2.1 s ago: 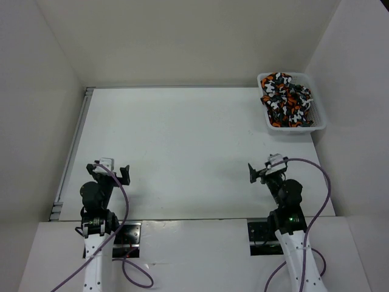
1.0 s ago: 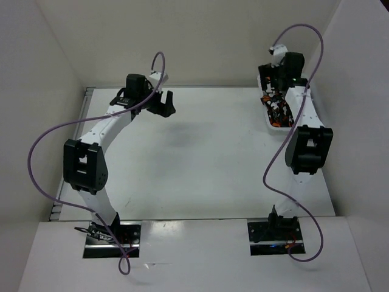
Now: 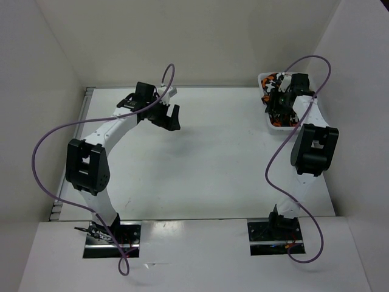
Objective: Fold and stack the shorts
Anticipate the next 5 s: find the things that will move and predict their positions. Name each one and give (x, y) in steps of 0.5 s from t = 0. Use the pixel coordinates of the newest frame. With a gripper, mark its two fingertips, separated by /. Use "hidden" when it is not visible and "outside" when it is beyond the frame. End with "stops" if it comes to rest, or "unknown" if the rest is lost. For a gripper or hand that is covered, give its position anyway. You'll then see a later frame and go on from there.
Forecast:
orange camouflage shorts: (286, 102) (286, 102) (286, 102) (289, 98) (264, 101) (223, 111) (219, 112) (219, 112) (219, 112) (219, 112) (225, 107)
robot's left gripper: (166, 122)/(180, 128) (165, 124)/(179, 131) (163, 127)/(177, 133) (161, 126)/(176, 132) (151, 106)/(168, 113) (92, 87)/(115, 87) (147, 124)/(164, 130) (183, 136)/(196, 146) (190, 138)/(190, 138) (190, 133)/(190, 133) (189, 120)/(189, 120)
robot's right gripper: (266, 111)/(274, 112) (270, 100)/(280, 101) (270, 104)/(279, 105) (279, 95)/(279, 95) outside (160, 86)/(172, 70) (190, 86)/(207, 74) (258, 86)/(278, 84) (261, 97)/(281, 95) (266, 114)/(274, 113) (278, 95)/(278, 95)

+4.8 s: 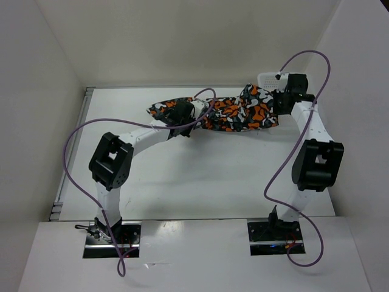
orange camouflage shorts: (219, 111) (237, 98) (220, 97) (180, 145) (177, 150) (177, 150) (177, 150) (182, 154) (185, 158) stops
robot's left gripper: (188, 129)/(188, 129) (179, 105)/(179, 105) (156, 95)/(156, 95) (136, 121)/(140, 121) (120, 138)/(135, 140) (111, 173)/(126, 174) (110, 190)/(127, 193) (122, 189)/(124, 190) (134, 149)/(151, 155) (172, 131)/(186, 138) (172, 132)/(172, 132)
robot's right gripper: (274, 111)/(274, 111) (263, 58)/(263, 58) (245, 11)/(245, 11) (192, 84)/(207, 79) (194, 84)/(212, 76) (219, 176)/(233, 163) (219, 190)/(226, 172) (227, 182)/(227, 182) (236, 179)/(240, 159) (221, 138)/(232, 128) (228, 141)/(233, 138)

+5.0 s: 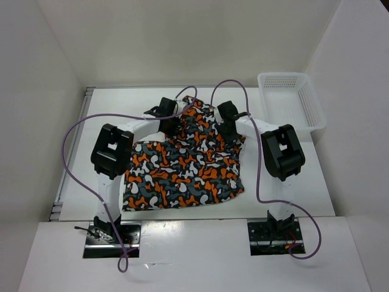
orange camouflage shorts: (185, 159) (176, 155) (176, 155) (176, 155) (179, 156) (173, 167) (173, 180) (175, 184) (175, 184) (175, 183) (175, 141)
robot's left gripper: (172, 132)/(172, 132) (134, 134)/(135, 135) (127, 129)/(141, 130) (135, 131)/(148, 133) (135, 138)/(148, 140) (120, 115)/(136, 116) (148, 106)/(163, 109) (151, 140)/(167, 147) (155, 147)/(167, 154) (163, 150)/(163, 150) (133, 74)/(133, 74)
robot's right gripper: (228, 141)/(233, 138) (228, 138)/(231, 136) (218, 120)/(231, 112) (229, 124)/(245, 118) (235, 131)/(236, 130) (204, 124)/(204, 124) (213, 177)/(213, 177) (213, 174)/(212, 174) (213, 174)/(212, 173) (212, 172)/(212, 172) (226, 112)/(226, 112)

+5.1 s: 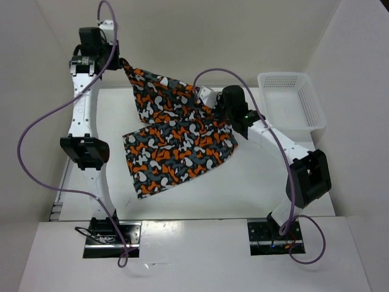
orange camouflage shorts: (175, 133) (187, 101) (149, 86) (159, 129) (186, 154) (188, 157) (180, 146) (152, 97) (165, 139) (158, 143) (131, 73)
robot's left gripper: (121, 62)/(121, 62) (111, 51)/(111, 51) (74, 32)/(74, 32) (128, 60)/(128, 60) (177, 89)/(177, 89) (185, 125)/(185, 125) (122, 122)/(122, 122) (56, 65)/(56, 65) (96, 146)/(96, 146) (91, 105)/(91, 105) (47, 43)/(47, 43)
robot's right gripper: (226, 100)/(226, 100) (217, 43)/(217, 43) (193, 52)/(193, 52) (187, 125)/(187, 125) (209, 137)/(209, 136) (201, 133)/(201, 133) (214, 117)/(214, 117) (203, 44)/(204, 44) (210, 165)/(210, 165) (191, 119)/(191, 119) (198, 32)/(198, 32)

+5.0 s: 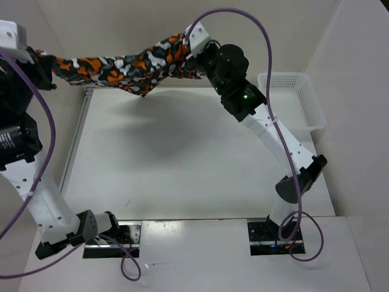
orange camouflage shorts: (129, 68) (166, 140) (163, 160) (177, 156) (186, 149) (193, 144) (193, 144) (193, 146) (187, 155) stops
robot's left gripper: (53, 54)/(53, 54) (94, 133)/(94, 133) (112, 118)/(112, 118) (140, 113)/(140, 113) (154, 109)/(154, 109) (154, 101)/(165, 104) (141, 132)/(157, 136) (147, 154)/(147, 154) (134, 163)/(144, 164) (131, 126)/(143, 127) (140, 132)/(143, 132)
robot's right gripper: (197, 43)/(197, 43) (201, 163)/(201, 162) (212, 170)/(212, 170) (230, 160)/(230, 160) (242, 151)/(242, 150) (242, 150)/(256, 145) (239, 146)/(255, 141) (212, 127)/(226, 116) (206, 130)/(220, 118) (223, 135)/(235, 125) (231, 149)/(242, 137)

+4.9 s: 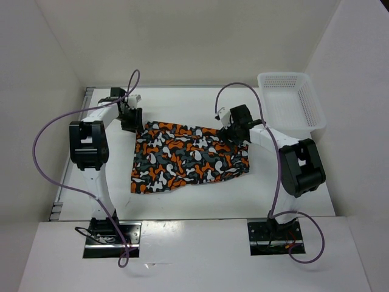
orange camouflage shorts: (185, 156) (185, 156) (185, 144) (187, 145) (189, 142) (195, 138) (199, 136) (198, 136) (197, 135) (197, 135) (205, 134)
robot's left gripper: (136, 132)/(144, 132) (144, 128)/(144, 128) (155, 99)/(155, 99) (153, 120)/(153, 120) (151, 117)/(151, 117) (147, 112)/(150, 112) (138, 113)/(152, 115) (164, 144)/(177, 151) (161, 147)/(173, 154) (162, 147)/(175, 154) (152, 145)/(167, 149)
robot's right gripper: (229, 146)/(241, 134) (233, 151)/(243, 139) (233, 146)/(242, 134) (234, 143)/(240, 136) (236, 135)/(236, 135) (239, 122)/(252, 116) (235, 119)/(254, 118) (238, 141)/(255, 148) (241, 143)/(254, 148) (246, 142)/(246, 142) (239, 111)/(240, 111)

